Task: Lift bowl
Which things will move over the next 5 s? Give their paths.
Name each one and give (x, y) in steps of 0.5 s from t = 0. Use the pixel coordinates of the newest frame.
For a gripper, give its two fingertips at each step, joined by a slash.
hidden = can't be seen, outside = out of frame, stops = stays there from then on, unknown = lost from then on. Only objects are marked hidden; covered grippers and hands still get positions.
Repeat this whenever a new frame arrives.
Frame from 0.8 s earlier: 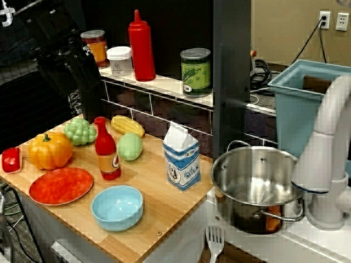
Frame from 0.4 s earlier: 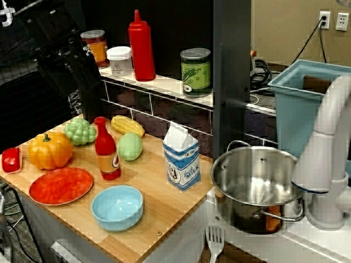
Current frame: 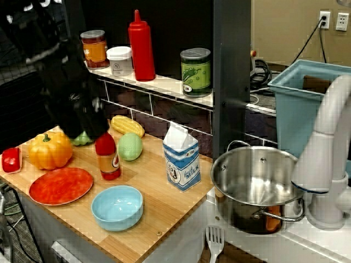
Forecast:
light blue bowl: (117, 208) (117, 208) (117, 208) (117, 208) (117, 208) (117, 208) (117, 208) (117, 208) (117, 208) (113, 205) (107, 202)
black robot gripper: (73, 138)/(96, 139) (77, 149)/(99, 154) (78, 157)/(98, 163) (77, 160)/(99, 163) (82, 165)/(104, 168) (89, 172)/(110, 177) (97, 179)/(117, 186) (95, 178)/(115, 187) (89, 185)/(107, 196) (84, 195)/(100, 205) (83, 195)/(95, 202)

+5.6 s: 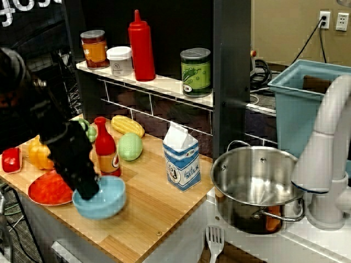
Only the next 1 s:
light blue bowl: (99, 197) (92, 148) (85, 98)
black robot gripper: (82, 196)/(88, 199) (77, 149)/(83, 150) (71, 102)/(77, 101)

